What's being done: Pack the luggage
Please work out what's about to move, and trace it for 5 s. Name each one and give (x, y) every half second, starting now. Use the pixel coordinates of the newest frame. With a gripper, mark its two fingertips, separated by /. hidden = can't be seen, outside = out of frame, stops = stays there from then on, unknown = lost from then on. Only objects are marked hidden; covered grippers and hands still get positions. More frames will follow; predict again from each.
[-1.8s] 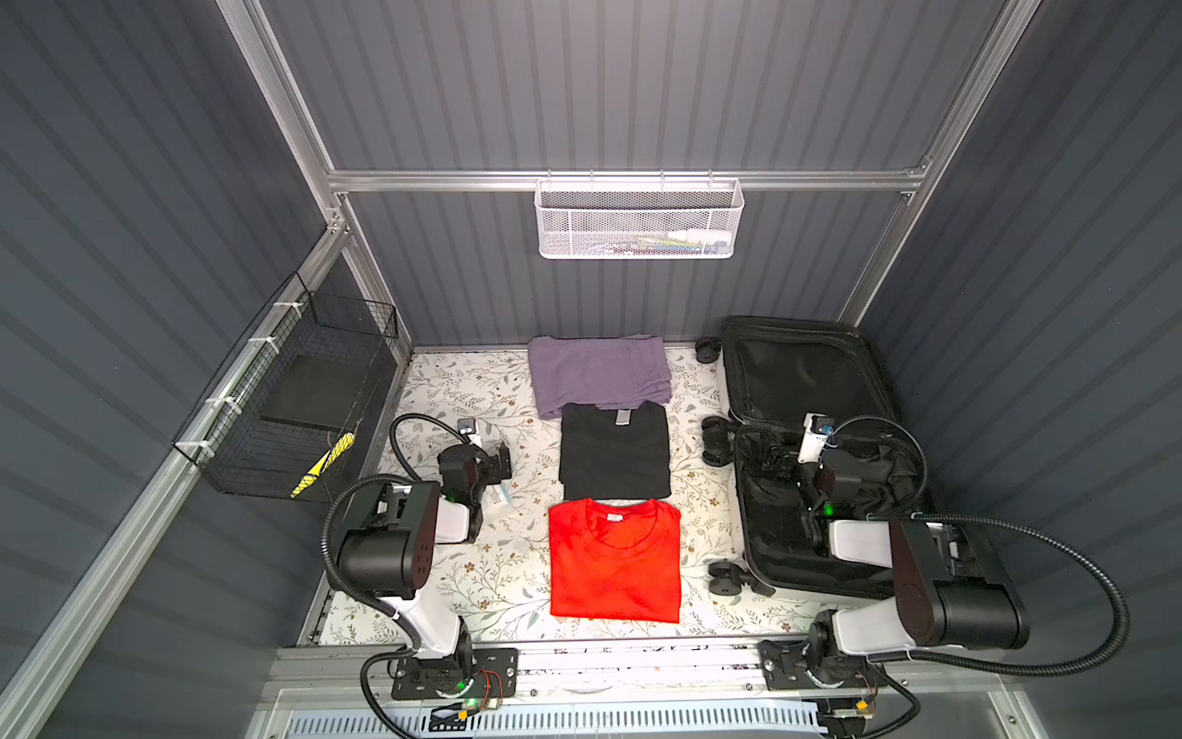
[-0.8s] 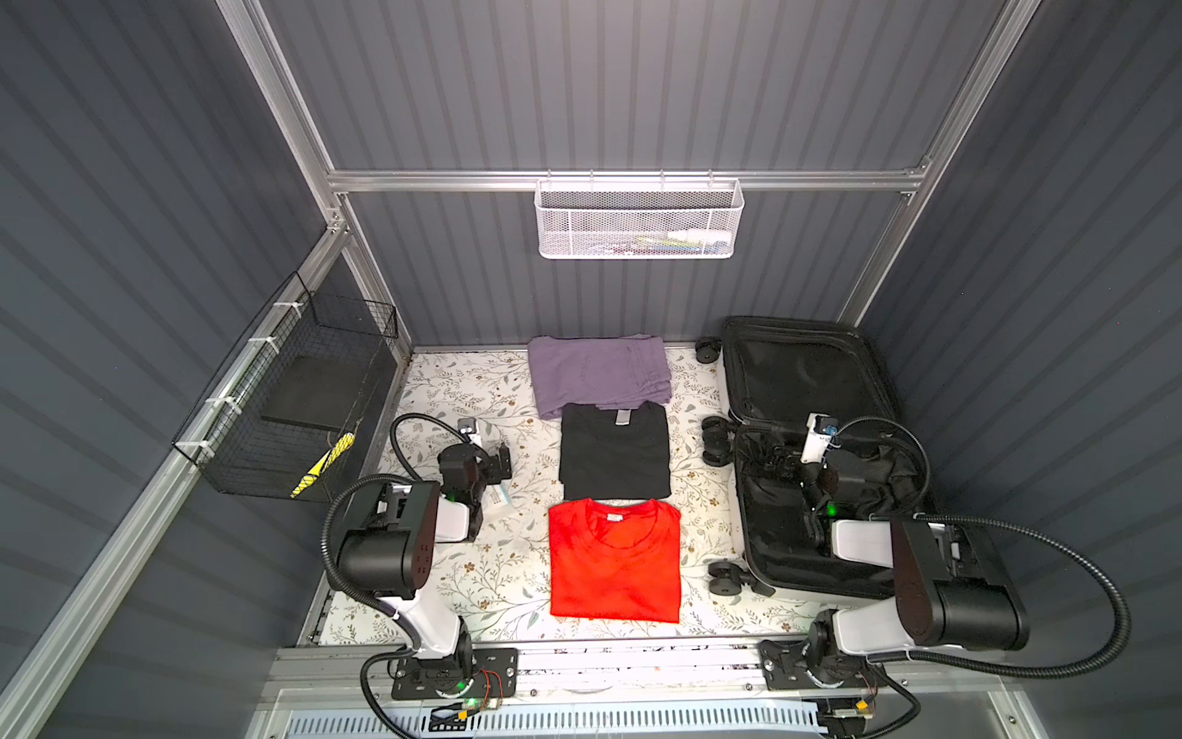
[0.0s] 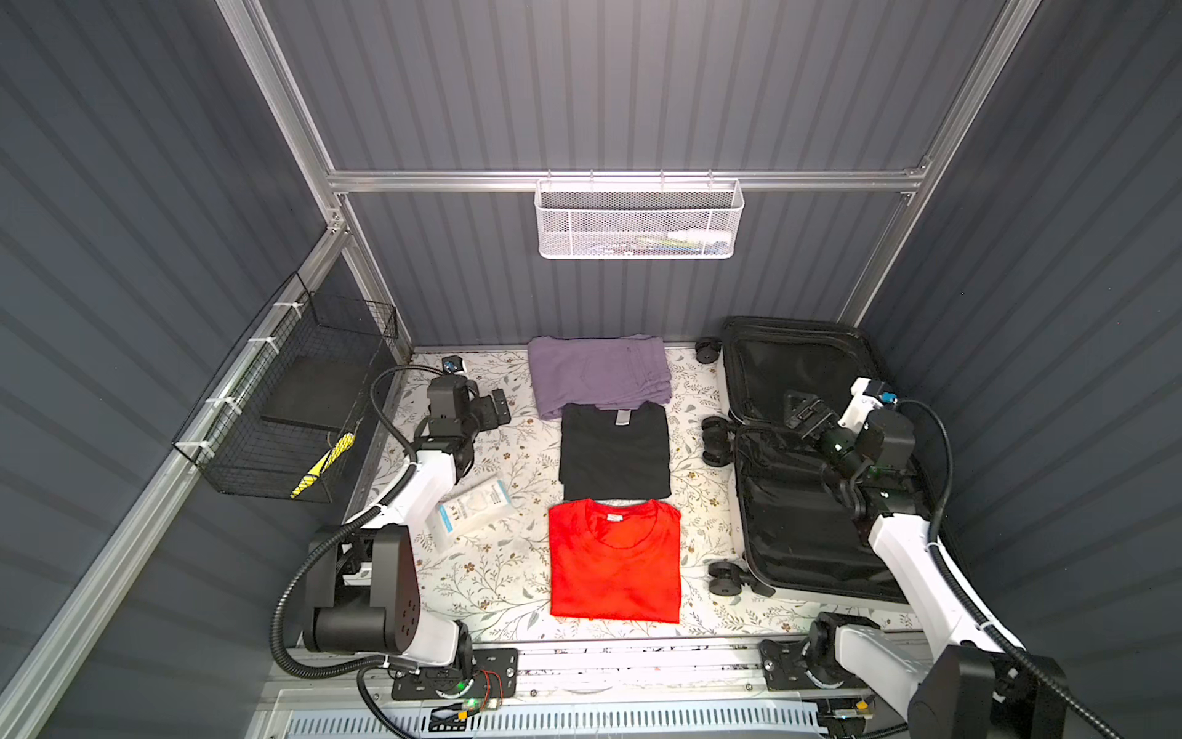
red folded T-shirt: (615, 560) (615, 560) (615, 560) (615, 560) (615, 560) (615, 560) (614, 560) (613, 560) (610, 557) (632, 515) (661, 464)
robot's left gripper: (458, 404)/(502, 396) (478, 435)/(521, 419) (486, 471)/(528, 453) (521, 506)/(559, 492) (534, 514)/(571, 507) (542, 510)/(577, 508) (549, 513)/(582, 513) (558, 515)/(577, 514) (568, 513)/(569, 513) (566, 475)/(567, 475) (594, 419)/(595, 419)
robot's right gripper: (787, 393)/(816, 416) (733, 399)/(767, 413) (674, 460)/(709, 467) (661, 522)/(698, 526) (660, 564)/(698, 566) (658, 600)/(697, 600) (650, 597)/(684, 598) (649, 595)/(667, 595) (654, 593)/(658, 593) (655, 550)/(660, 550) (707, 488)/(711, 488)

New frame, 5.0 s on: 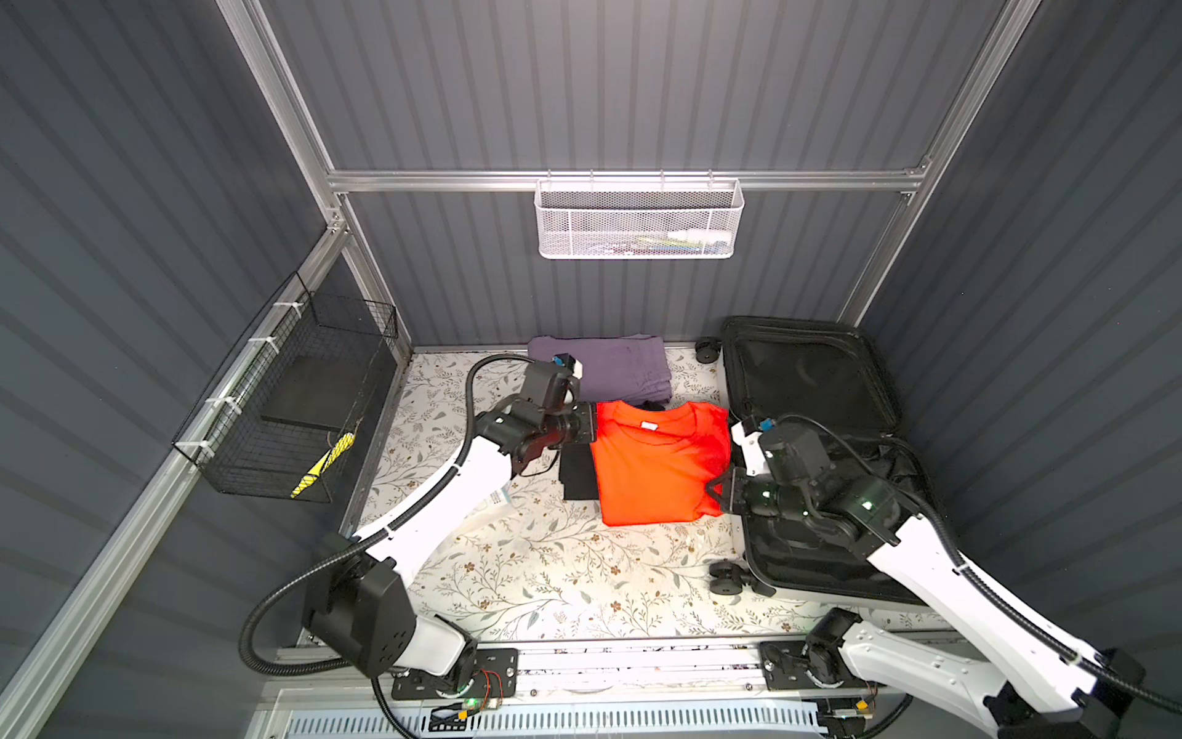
red folded T-shirt: (661, 464) (752, 447) (803, 464) (816, 471) (825, 480) (826, 501) (825, 515) (822, 515) (822, 515) (812, 515) (798, 515)
robot's left gripper: (594, 419)/(595, 419) (701, 390)/(702, 390) (760, 418)/(760, 419) (780, 428)/(780, 428) (775, 440)/(776, 440) (771, 455)/(772, 455) (761, 450)/(796, 455) (758, 432)/(805, 443) (647, 420)/(691, 423) (570, 432)/(614, 429) (543, 436)/(586, 430)
robot's right gripper: (707, 487)/(711, 488) (795, 472)/(800, 474) (840, 477)/(844, 480) (856, 482)/(861, 486) (865, 487)/(870, 491) (869, 501)/(874, 505) (862, 486)/(894, 514) (835, 448)/(861, 478) (743, 440)/(769, 463) (707, 441)/(733, 461) (683, 443)/(711, 459)

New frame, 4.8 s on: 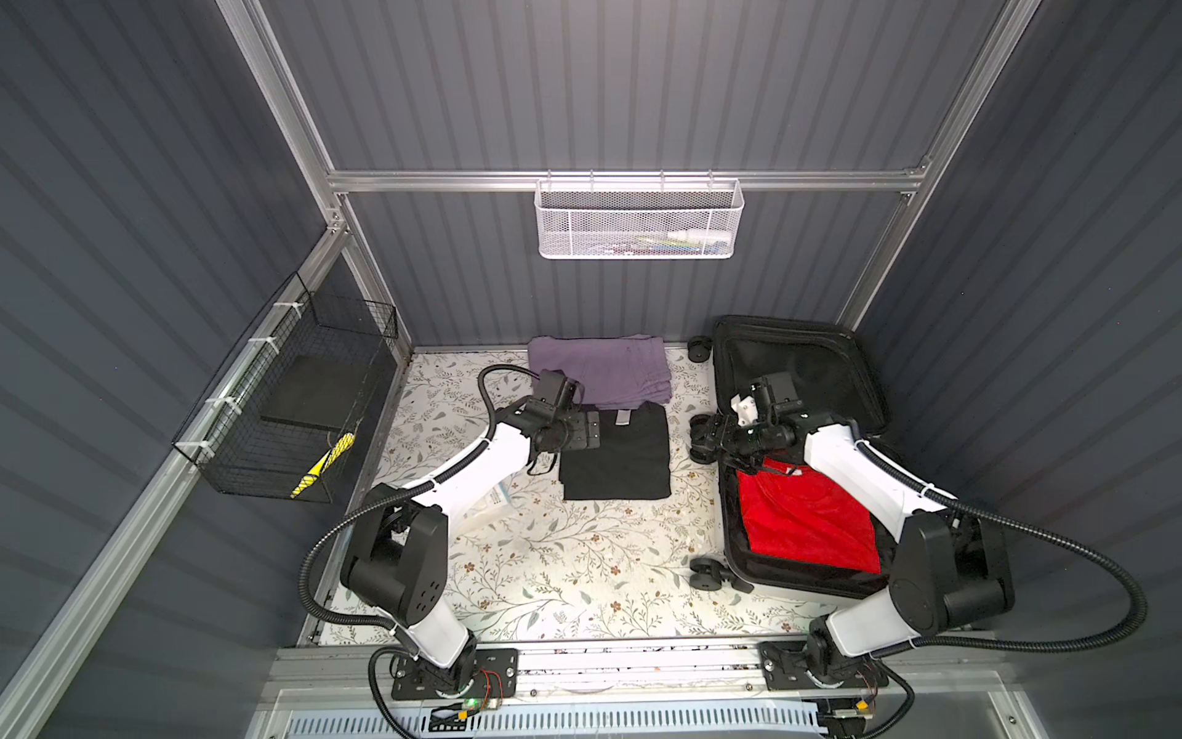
black folded T-shirt: (615, 453) (615, 453) (615, 453) (615, 453) (615, 453) (615, 453) (615, 454) (610, 460) (587, 468) (578, 471) (578, 471)
robot's left gripper: (552, 435)/(595, 430) (540, 444)/(583, 438) (540, 448)/(581, 443) (549, 435)/(581, 432) (564, 426)/(588, 423) (561, 425)/(588, 422) (568, 421)/(586, 419) (568, 438)/(571, 437) (532, 449)/(535, 448) stops
robot's right gripper: (692, 441)/(719, 459) (682, 446)/(711, 461) (668, 440)/(700, 449) (652, 456)/(685, 462) (658, 462)/(691, 468) (657, 467)/(691, 473) (658, 470)/(692, 476) (638, 487)/(674, 489) (615, 496)/(650, 496) stops

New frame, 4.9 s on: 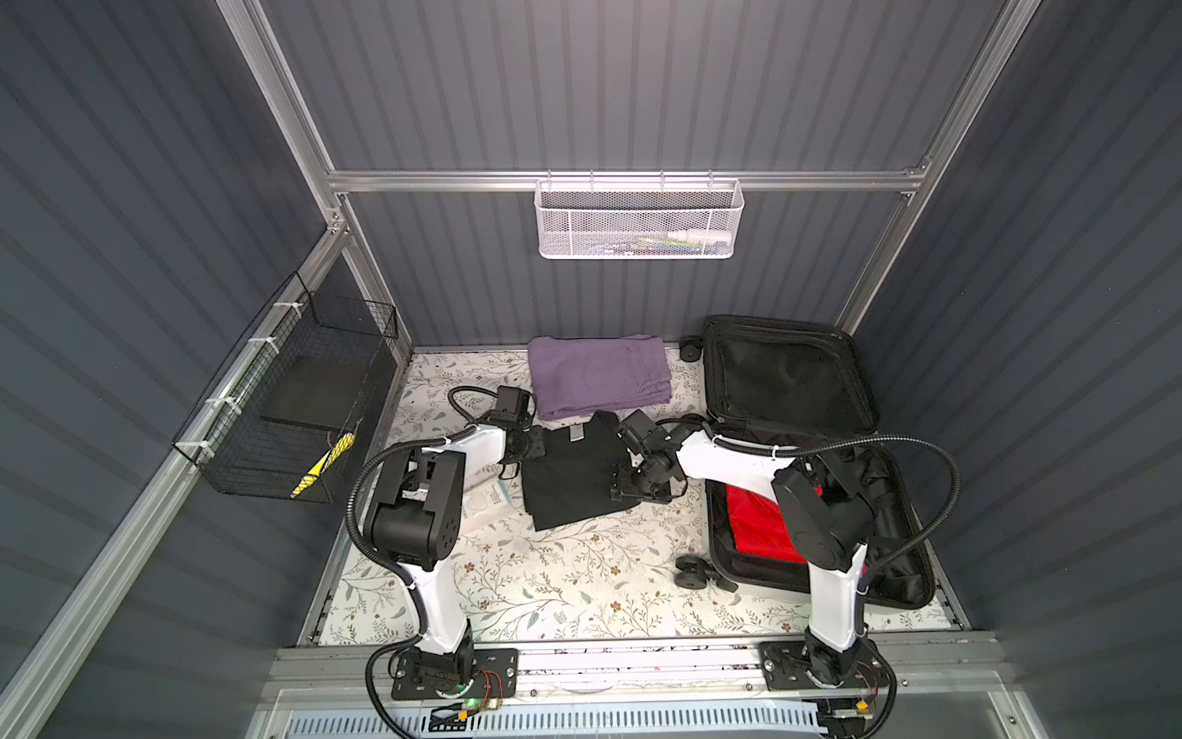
black folded T-shirt: (578, 471) (579, 466) (581, 451) (640, 430) (731, 424) (779, 455) (791, 483) (792, 495) (789, 504) stops
robot's left gripper: (529, 448)/(532, 447) (529, 448)/(533, 448) (532, 431)/(535, 431) (582, 389)/(586, 388) (684, 373)/(688, 373) (729, 406)/(733, 406) (743, 439)/(747, 440) (744, 450)/(754, 451) (734, 449)/(778, 453) (699, 396)/(745, 397) (593, 402)/(637, 398)
robot's right gripper: (609, 495)/(643, 498) (614, 497)/(630, 500) (620, 481)/(622, 481) (670, 455)/(672, 456) (788, 461)/(791, 462) (836, 497)/(838, 499) (844, 508)/(846, 511) (836, 501)/(858, 528) (843, 464)/(865, 497) (781, 444)/(799, 470) (727, 435)/(745, 459)

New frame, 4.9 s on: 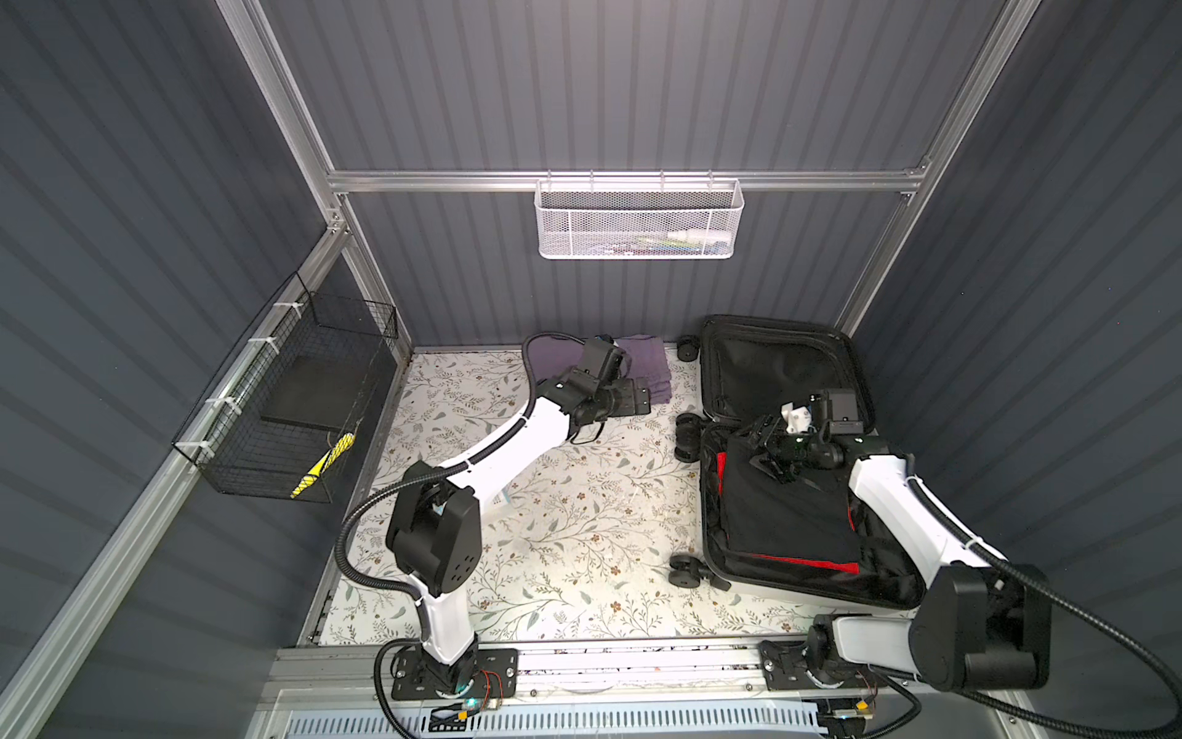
purple folded garment: (598, 375) (598, 375) (598, 375) (598, 375) (598, 375) (597, 377) (595, 379) (594, 382) (591, 384) (587, 389) (574, 403)
robot's left gripper: (606, 399)/(649, 395) (569, 404)/(612, 400) (563, 400)/(604, 401) (573, 384)/(611, 388) (564, 399)/(601, 403) (552, 421)/(591, 424) (544, 430)/(583, 430) (562, 371)/(601, 369) (566, 394)/(603, 394) (555, 415)/(592, 414) (538, 434)/(576, 430)
robot's right gripper: (733, 436)/(751, 460) (718, 440)/(736, 465) (740, 404)/(774, 431) (750, 422)/(798, 436) (758, 424)/(807, 436) (719, 421)/(758, 434) (703, 424)/(741, 435) (695, 426)/(732, 438) (682, 430)/(720, 438) (667, 425)/(706, 431) (642, 426)/(683, 433)

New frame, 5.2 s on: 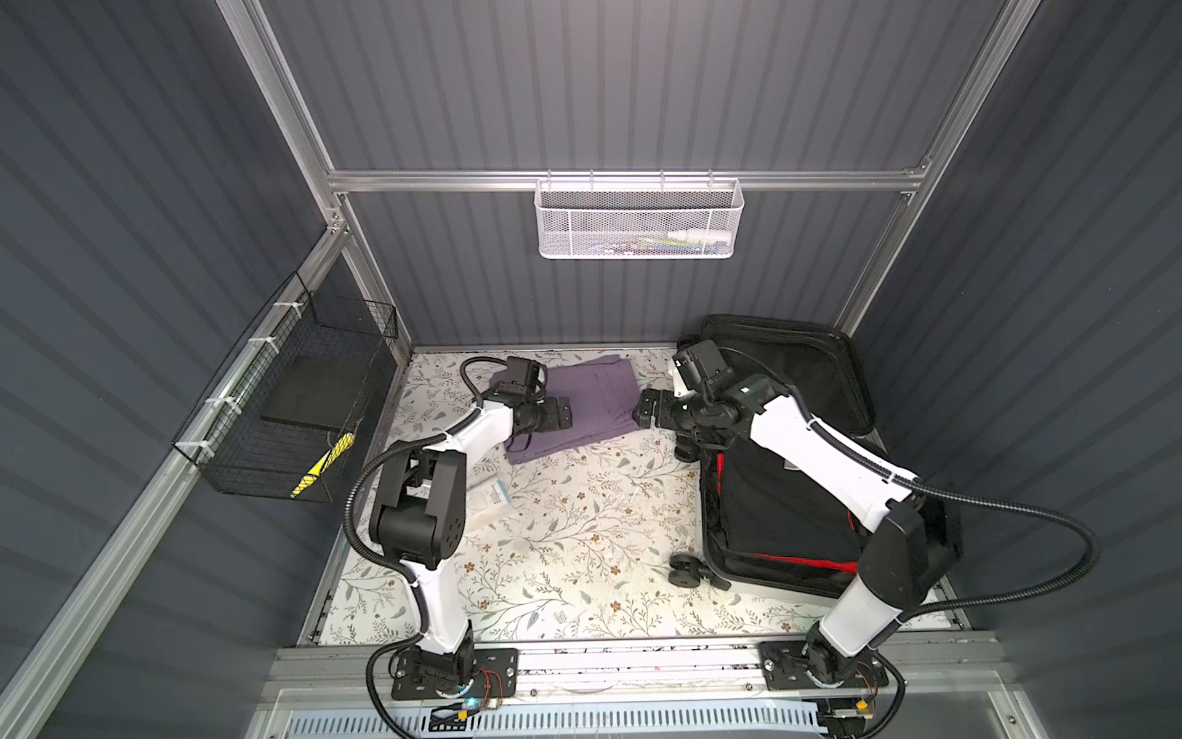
purple folded garment: (569, 408) (569, 408) (569, 408) (569, 408) (569, 408) (569, 408) (569, 408) (571, 411) (582, 423) stops
robot's left gripper: (529, 422)/(568, 416) (486, 399)/(523, 386) (486, 405)/(522, 391) (488, 405)/(524, 391) (488, 406)/(524, 391) (488, 405)/(523, 390) (488, 409)/(523, 393) (483, 409)/(518, 393) (480, 410)/(515, 394) (496, 411)/(525, 395) (509, 400)/(536, 386)
robot's right gripper: (633, 415)/(675, 424) (620, 402)/(660, 420) (621, 401)/(657, 423) (618, 409)/(652, 433) (615, 406)/(647, 430) (611, 407)/(640, 427) (614, 421)/(636, 436) (622, 429)/(625, 430) (637, 449)/(639, 449) (629, 451)/(655, 464) (635, 441)/(669, 459)

